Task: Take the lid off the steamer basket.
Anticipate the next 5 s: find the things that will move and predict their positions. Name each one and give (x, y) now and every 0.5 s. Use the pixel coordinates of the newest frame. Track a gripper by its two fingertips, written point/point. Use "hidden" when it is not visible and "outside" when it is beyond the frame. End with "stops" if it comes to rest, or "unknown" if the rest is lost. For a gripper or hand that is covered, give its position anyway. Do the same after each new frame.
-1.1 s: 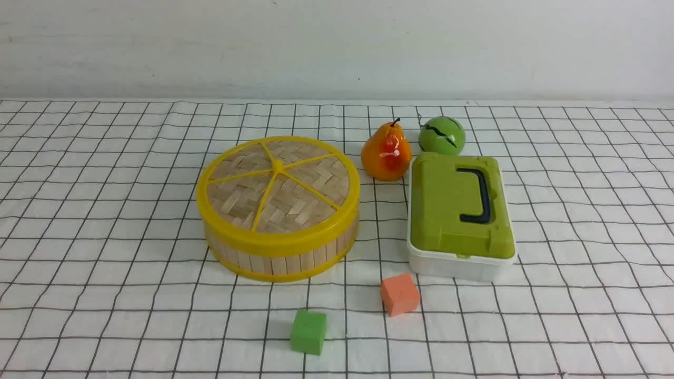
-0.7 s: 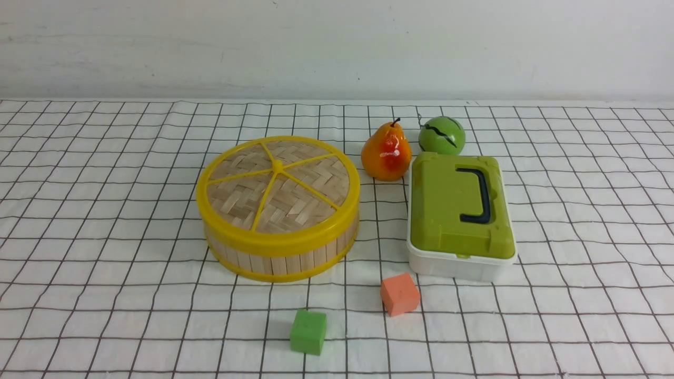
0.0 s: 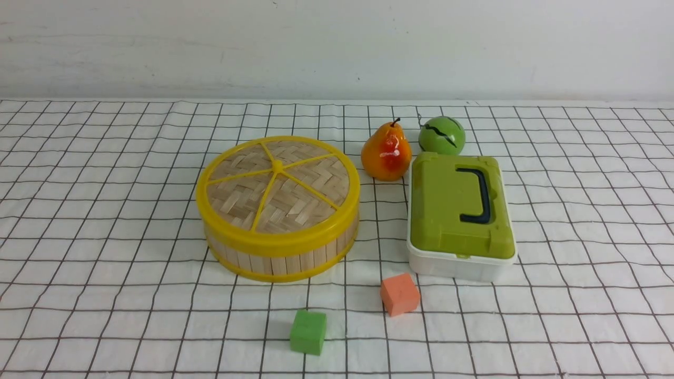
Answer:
woven bamboo steamer lid with yellow rim: (278, 193) (278, 193) (278, 193) (278, 193) (278, 193) (278, 193) (278, 193) (260, 174) (133, 79) (92, 231) (100, 235)
robot's left gripper: outside outside outside outside (256, 142)/(256, 142) (297, 114)/(298, 114) (265, 156)/(288, 157) (274, 163)/(283, 164) (98, 29)/(110, 29) (83, 206)/(93, 204) (61, 115)/(72, 111)

